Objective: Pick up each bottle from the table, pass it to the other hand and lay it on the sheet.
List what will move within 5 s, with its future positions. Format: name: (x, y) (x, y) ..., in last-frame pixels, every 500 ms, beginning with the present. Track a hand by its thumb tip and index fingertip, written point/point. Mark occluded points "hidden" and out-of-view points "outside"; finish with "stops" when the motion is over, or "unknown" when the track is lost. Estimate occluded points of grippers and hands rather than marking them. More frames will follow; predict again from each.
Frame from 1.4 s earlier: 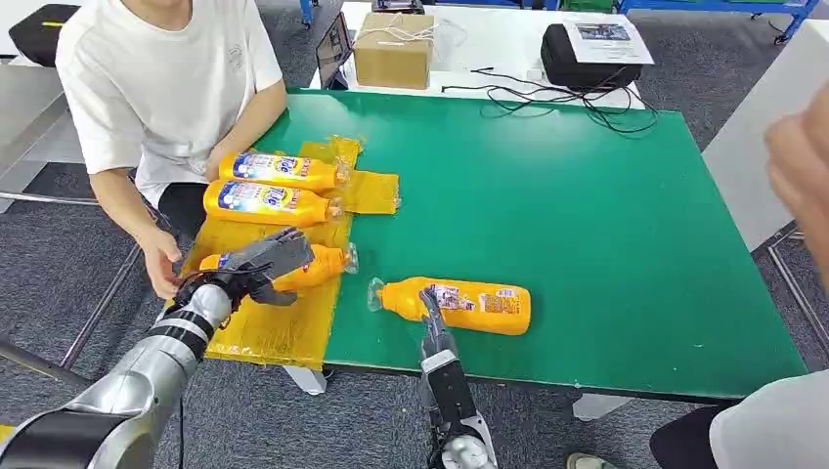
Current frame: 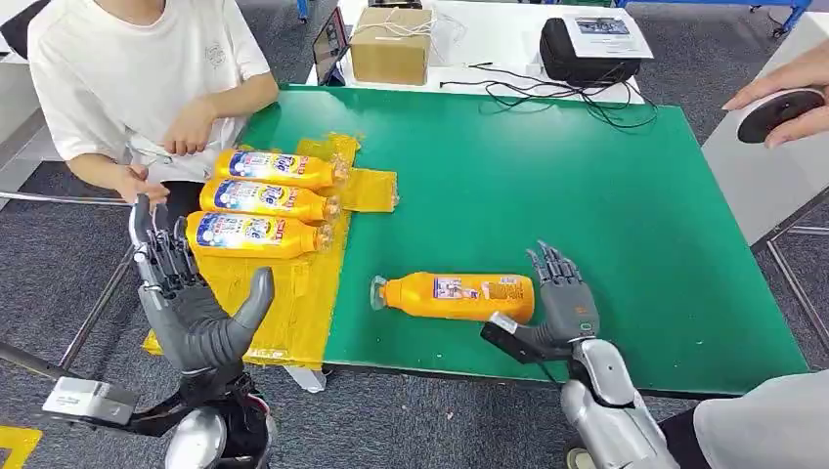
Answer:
orange detergent bottle: (456, 297) (460, 290) (462, 285) (461, 282) (461, 282) (466, 279) (471, 269) (453, 250) (399, 265) (348, 306) (338, 324)
round black and white device: (781, 115) (755, 149) (729, 181) (702, 205) (694, 209) (710, 189) (826, 135) hidden hidden hidden hidden
left robot hand: (264, 271)/(141, 197) (287, 271)/(180, 198) (308, 271)/(216, 198) (326, 273)/(240, 196) (334, 272)/(251, 192) (343, 269)/(262, 189) (351, 271)/(276, 196) (358, 314)/(302, 255) (362, 335)/(308, 280) (368, 339)/(313, 281) (370, 346)/(324, 279)
right robot hand: (494, 316)/(528, 251) (491, 307)/(528, 247) (486, 301)/(521, 243) (468, 301)/(492, 242) (451, 302)/(474, 242) (464, 301)/(474, 255) (477, 288)/(487, 251) (453, 289)/(472, 241) (399, 310)/(420, 253) (362, 353)/(371, 288) (353, 375)/(361, 309)
seated person's left hand (as seen in image): (145, 170)/(167, 193) (142, 125)/(174, 148) (141, 90)/(181, 114) (146, 93)/(187, 119) (143, 97)/(181, 122) (145, 101)/(184, 130) (152, 104)/(189, 131) (147, 111)/(186, 138) stops
seated person's right hand (as seen in image): (166, 140)/(171, 153) (163, 111)/(171, 128) (162, 89)/(172, 110) (167, 93)/(180, 114) (164, 95)/(177, 117) (167, 101)/(177, 122) (174, 108)/(184, 127) (168, 114)/(180, 134) stops
bystander's hand: (767, 143)/(724, 108) (745, 179)/(698, 144) (724, 214)/(673, 179) (702, 240)/(650, 205) (694, 240)/(659, 207) (710, 216)/(676, 185) (819, 171)/(793, 136) outside outside outside outside

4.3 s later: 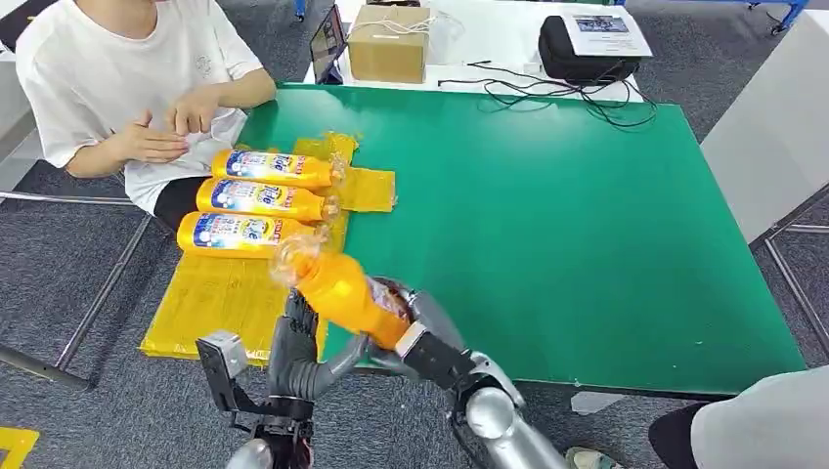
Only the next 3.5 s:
orange detergent bottle: (352, 298) (342, 317) (332, 336) (329, 332) (326, 328) (317, 320) (301, 306) (285, 293)
left robot hand: (367, 337)/(308, 281) (369, 343)/(319, 280) (372, 350)/(330, 279) (370, 348)/(328, 284) (369, 347)/(325, 290) (360, 340)/(320, 287) (341, 326)/(309, 273) (322, 311)/(298, 259)
right robot hand: (365, 345)/(376, 280) (356, 367)/(365, 301) (347, 389)/(355, 321) (360, 403)/(370, 301) (372, 417)/(386, 281) (391, 414)/(406, 268) (420, 386)/(435, 263) (448, 358)/(463, 258)
seated person's left hand (as seen in image): (148, 113)/(187, 139) (145, 113)/(186, 137) (143, 113)/(185, 135) (141, 114)/(182, 135) (140, 116)/(178, 135) (138, 121)/(176, 135) (138, 132)/(174, 136) (137, 142)/(173, 137)

